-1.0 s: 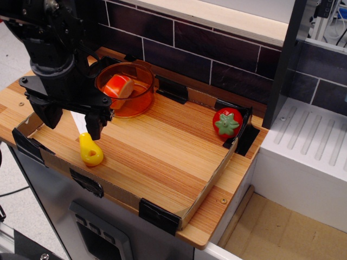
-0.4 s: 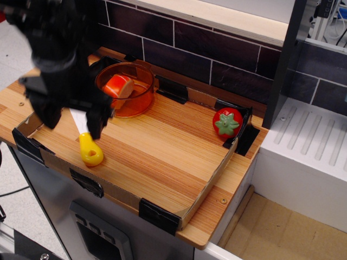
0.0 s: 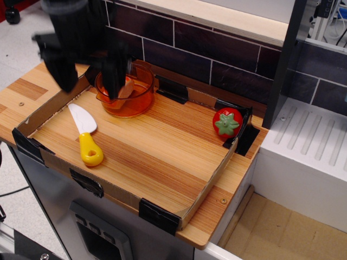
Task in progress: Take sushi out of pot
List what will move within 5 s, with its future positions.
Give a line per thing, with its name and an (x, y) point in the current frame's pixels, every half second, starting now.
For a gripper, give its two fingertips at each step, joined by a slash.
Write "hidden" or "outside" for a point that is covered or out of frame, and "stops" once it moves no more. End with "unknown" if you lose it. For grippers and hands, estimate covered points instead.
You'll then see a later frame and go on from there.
salmon sushi piece: (118, 91) (118, 91) (118, 91) (118, 91) (118, 91) (118, 91) (118, 90) (120, 90) (124, 80) (140, 56) (157, 88)
black robot gripper: (68, 91)/(113, 99) (79, 48)/(124, 48) (88, 52)/(130, 50) (94, 66)/(133, 65) (94, 76)/(133, 75) (100, 83)/(138, 84) (103, 90)/(141, 92) (106, 93)/(135, 94) (111, 81)/(138, 82) (126, 60)/(156, 58) (142, 89)/(172, 93)

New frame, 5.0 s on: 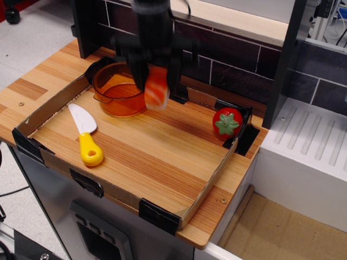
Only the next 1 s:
salmon sushi piece: (157, 88) (161, 110) (162, 128)
black robot gripper: (142, 89)/(172, 93) (147, 112)/(175, 118) (146, 118)/(181, 126)

